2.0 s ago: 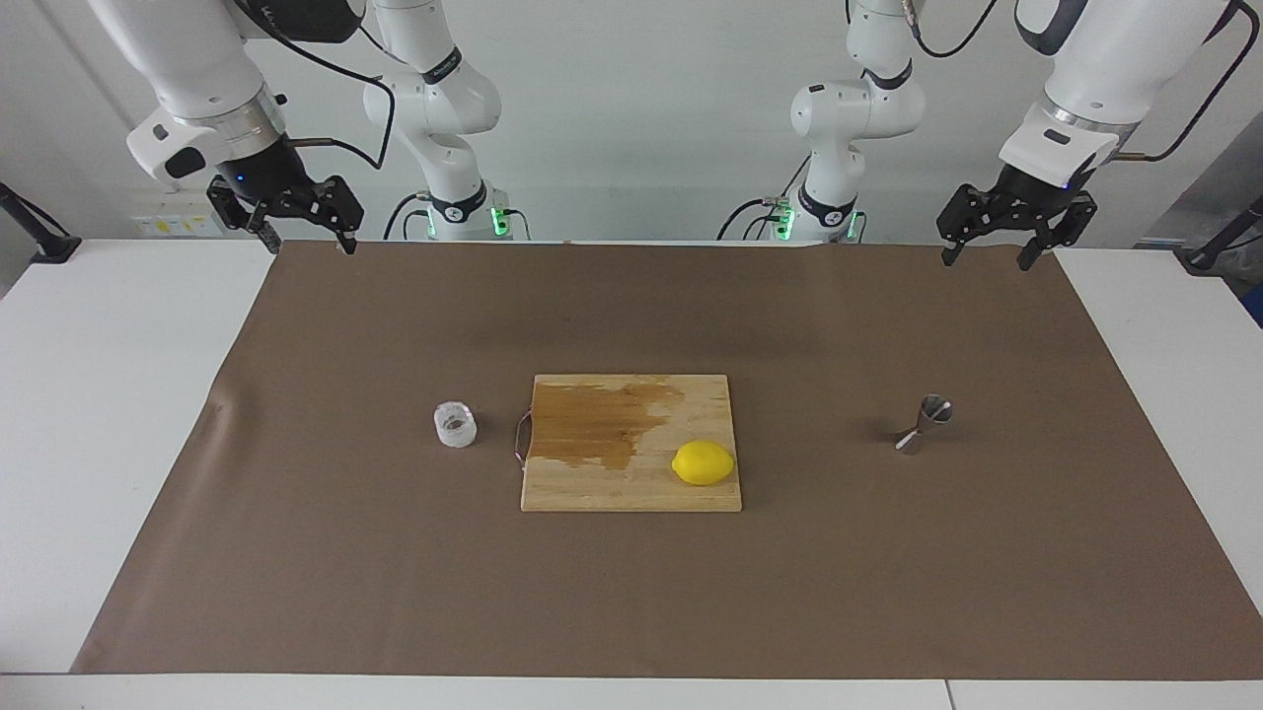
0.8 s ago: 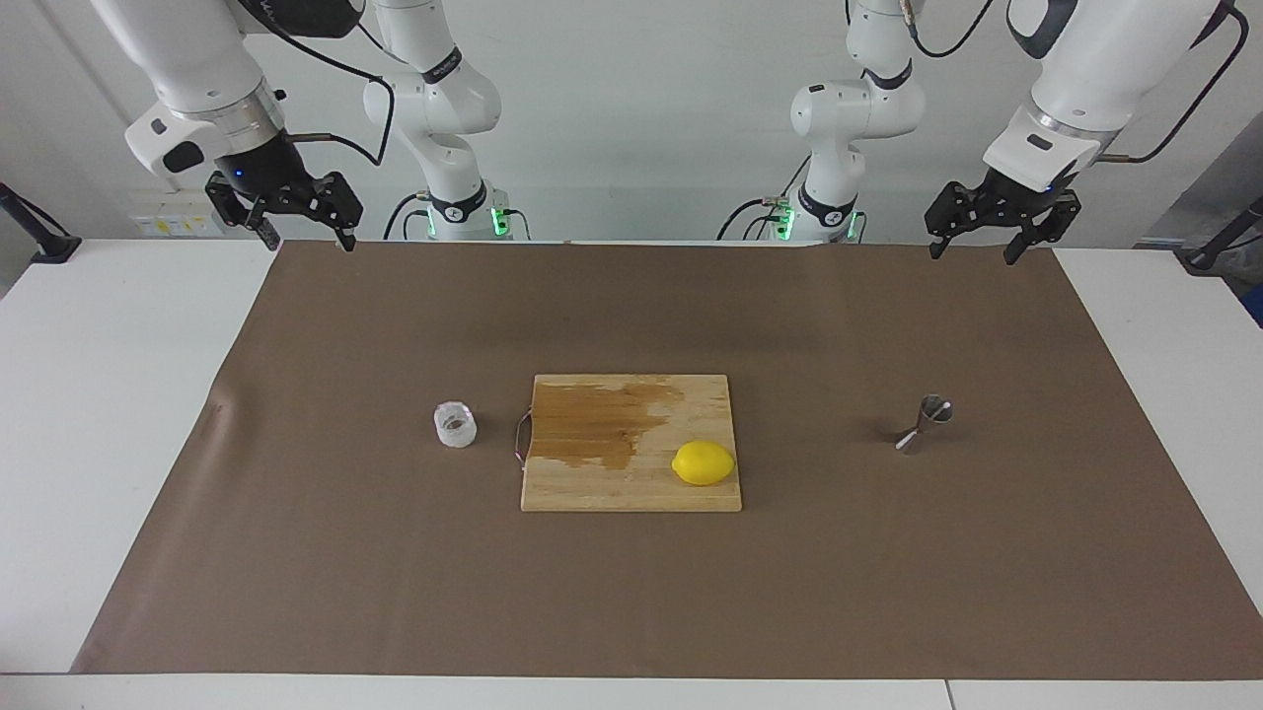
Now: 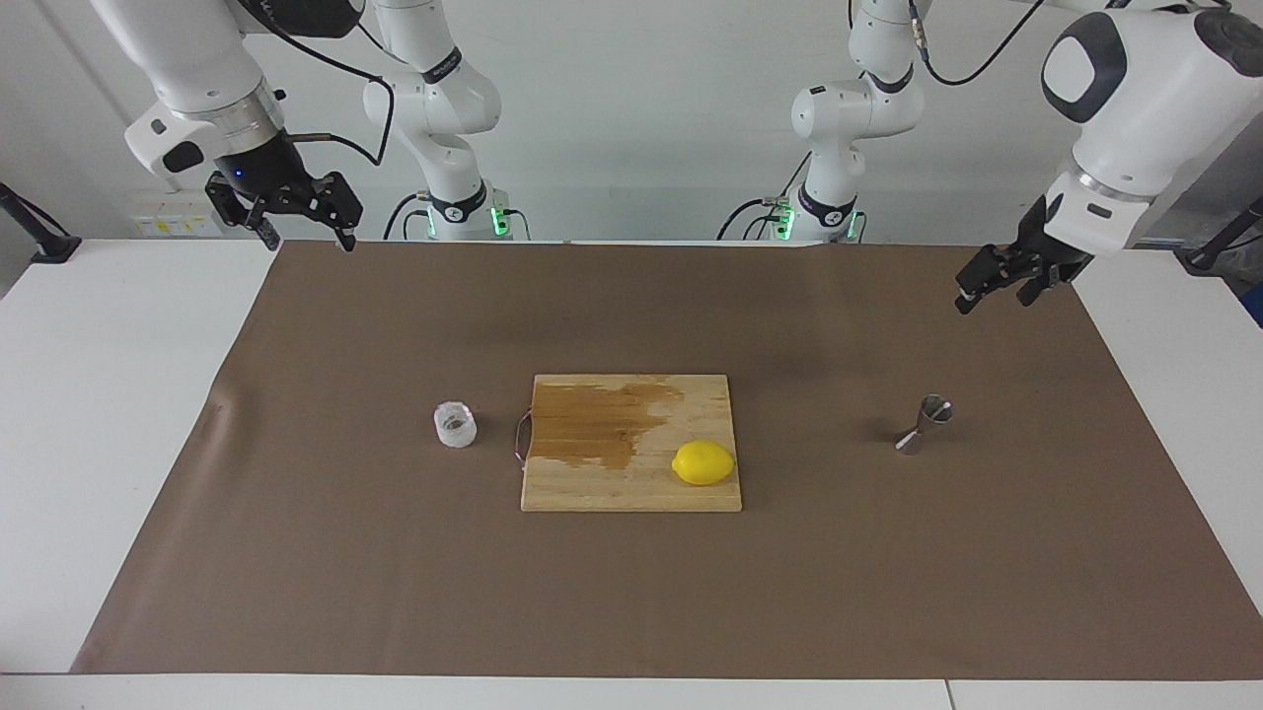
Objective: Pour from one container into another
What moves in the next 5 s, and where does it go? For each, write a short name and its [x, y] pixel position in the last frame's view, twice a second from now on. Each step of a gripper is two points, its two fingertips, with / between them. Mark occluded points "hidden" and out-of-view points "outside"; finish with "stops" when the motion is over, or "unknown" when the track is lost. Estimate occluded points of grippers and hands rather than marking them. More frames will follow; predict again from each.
metal jigger: [924, 422] [924, 422] [924, 422] [924, 422] [924, 422] [924, 422] [924, 422] [920, 423] [917, 423] [914, 424] [828, 417]
robot's left gripper: [967, 305]/[1024, 297] [977, 378]/[994, 350] [969, 403]/[940, 360] [972, 422]/[927, 380] [966, 432]/[920, 390] [960, 432]/[915, 390] [952, 430]/[913, 394] [949, 429]/[912, 395] [939, 425]/[915, 403] [936, 425]/[913, 402] [886, 422]/[865, 394]

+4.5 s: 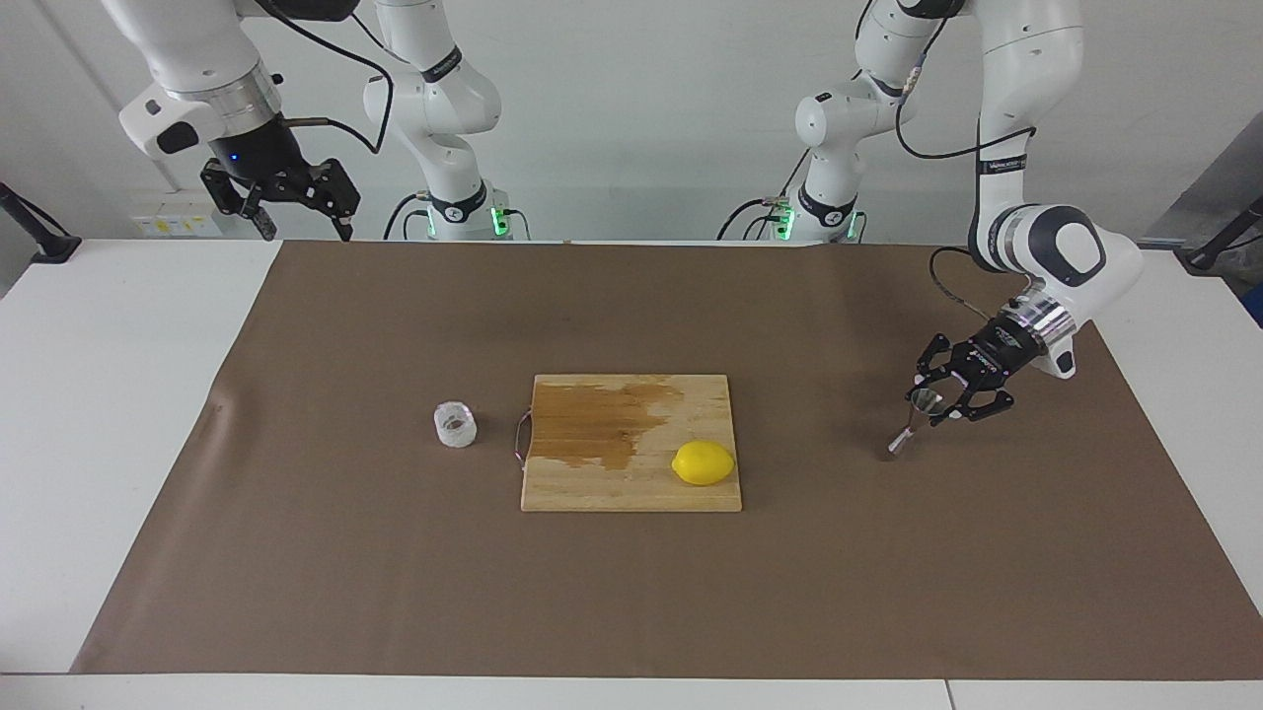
metal jigger: [914, 424] [826, 417] [739, 410] [648, 400] [592, 401] [576, 405] stops
robot's left gripper: [936, 425]/[913, 402] [885, 422]/[864, 394] [766, 422]/[745, 395] [649, 394]/[625, 371] [603, 413]/[580, 391] [586, 414]/[564, 394] [588, 416]/[564, 393] [601, 419]/[559, 380] [611, 412]/[565, 371] [652, 436]/[617, 388] [714, 454]/[707, 413]
robot's right gripper: [274, 234]/[345, 235] [269, 222]/[342, 223] [269, 222]/[342, 223] [269, 222]/[342, 223] [269, 222]/[342, 223] [269, 222]/[342, 223] [269, 222]/[342, 223] [269, 222]/[342, 223] [265, 220]/[337, 222] [258, 227]/[333, 214] [251, 276]/[316, 240]

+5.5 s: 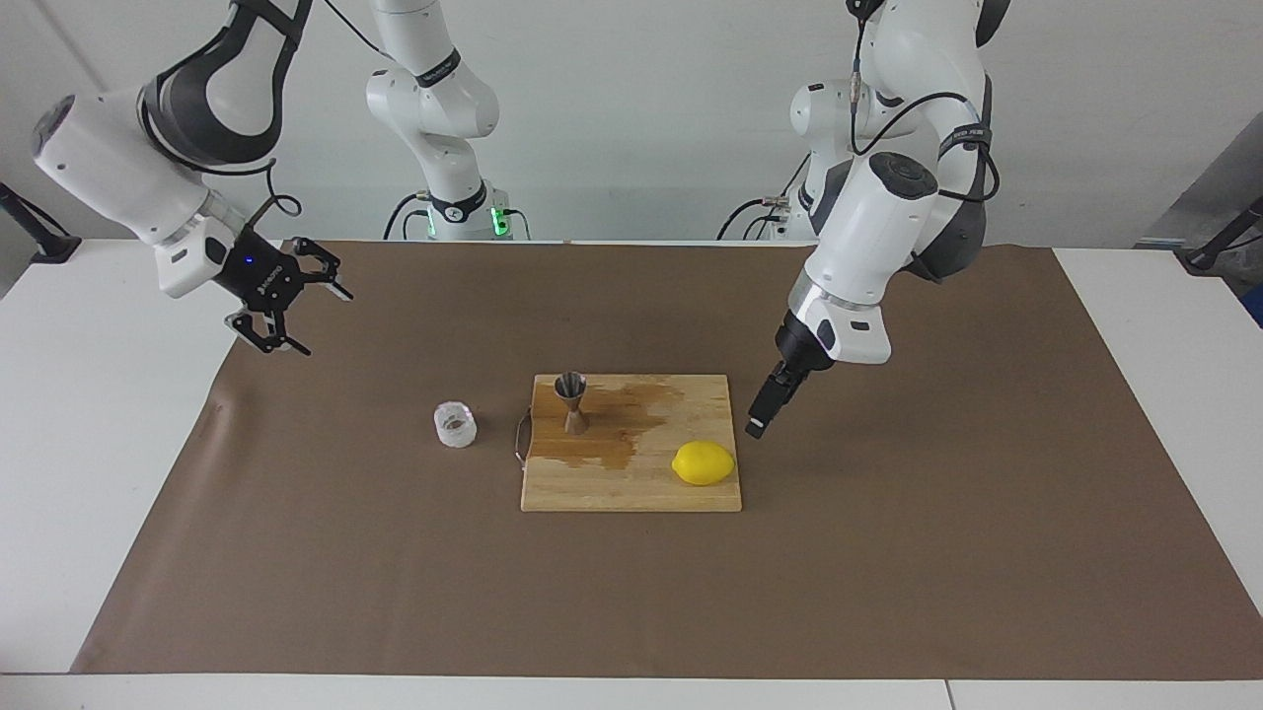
small clear cup: [456, 424] [456, 424] [456, 424] [456, 424] [456, 424] [456, 424] [456, 422] [464, 411] [487, 382] [524, 371] [542, 365]
robot's left gripper: [756, 435]/[780, 402] [811, 409]/[852, 384] [867, 373]/[921, 358] [931, 352]/[992, 344] [965, 310]/[1029, 306] [972, 277]/[1040, 274] [969, 270]/[1037, 270] [964, 267]/[1032, 267] [953, 265]/[1021, 266] stops
robot's right gripper: [308, 349]/[348, 299] [365, 411]/[388, 359] [418, 446]/[436, 395] [437, 452]/[452, 402] [451, 453]/[464, 403] [453, 453]/[467, 405] [468, 446]/[475, 420] [474, 444]/[482, 417] [490, 409]/[502, 380] [519, 396]/[532, 369] [530, 392]/[543, 365]

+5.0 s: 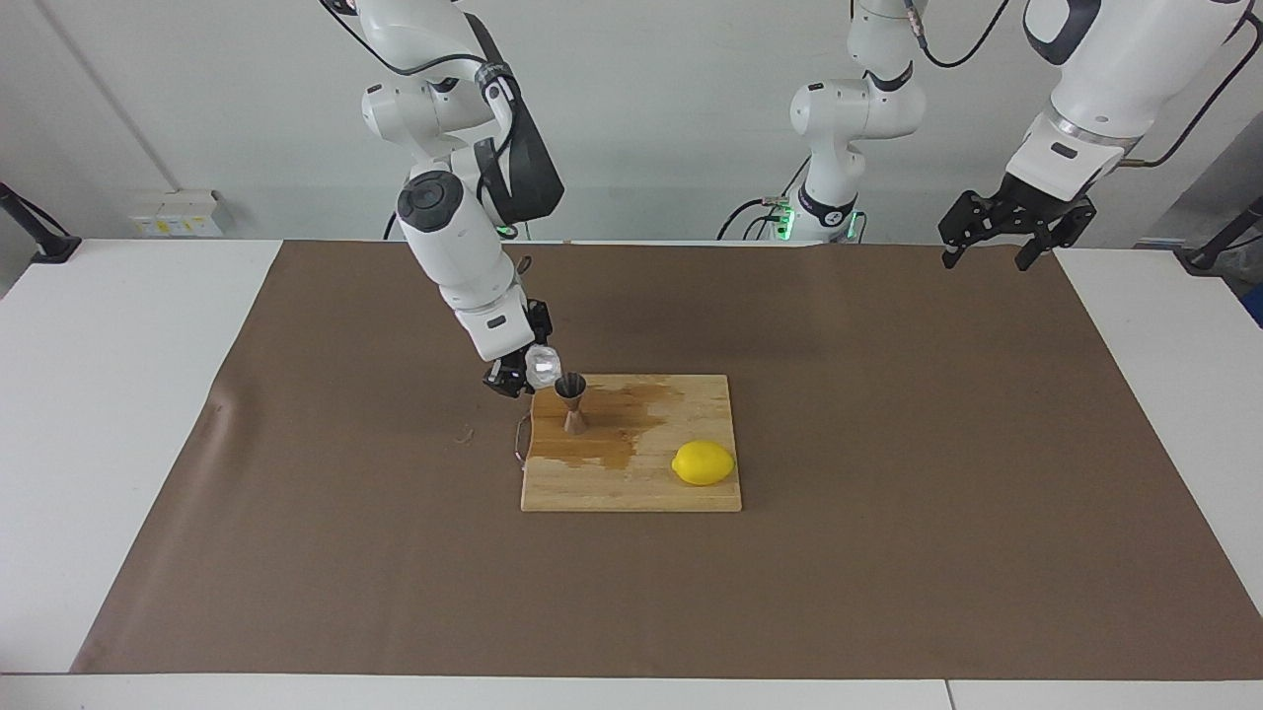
small clear cup: [543, 365] [549, 361] [550, 357] [547, 359] [549, 357] [551, 357] [552, 355] [554, 355] [555, 352] [547, 355] [508, 364]
robot's right gripper: [530, 392]/[543, 366] [531, 387]/[545, 362] [530, 379]/[544, 355] [526, 380]/[541, 356] [527, 379]/[542, 356] [529, 378]/[544, 354] [531, 377]/[545, 353] [533, 376]/[547, 353] [534, 375]/[549, 351] [532, 381]/[546, 356] [506, 394]/[515, 366]

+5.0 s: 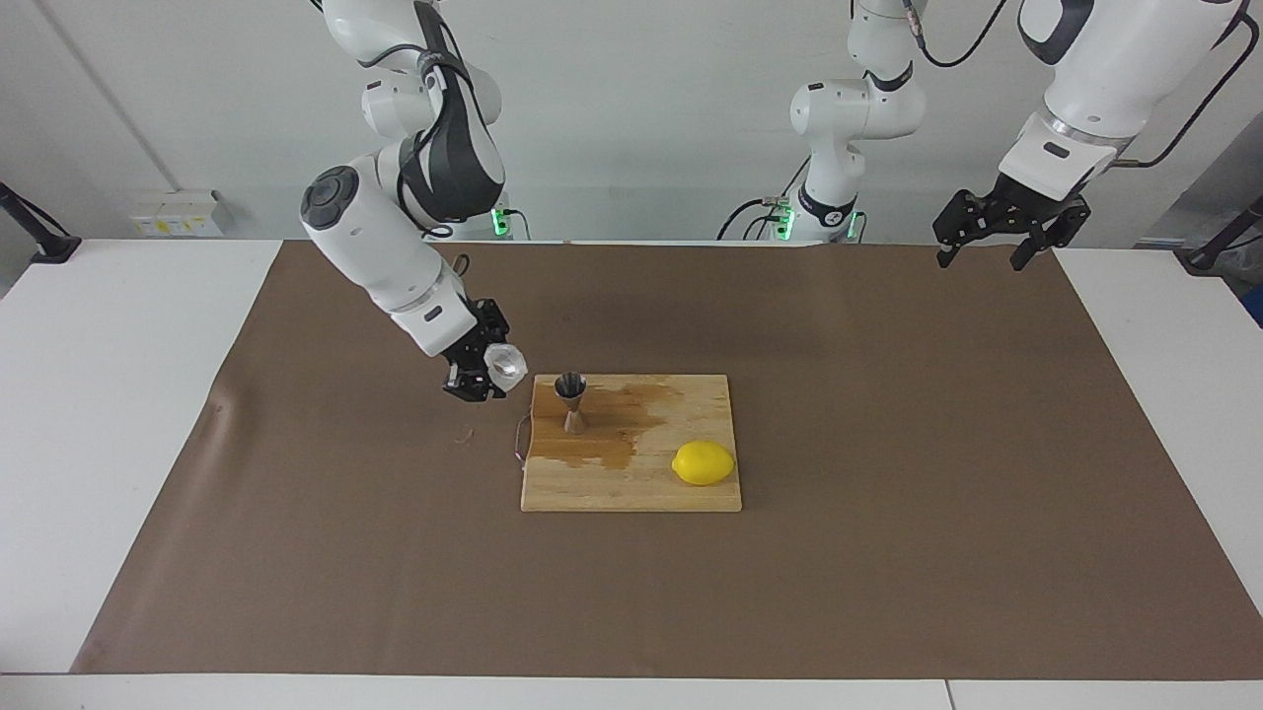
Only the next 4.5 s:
small clear cup: [505, 365] [462, 382] [461, 395] [456, 408] stops
robot's right gripper: [501, 396]/[510, 368] [460, 413]/[468, 386] [469, 422]/[475, 398] [465, 435]/[471, 409] [458, 442]/[467, 409] [440, 426]/[455, 379] [391, 370]/[422, 324] [366, 347]/[418, 319] [329, 291]/[392, 291] [289, 249]/[357, 252]

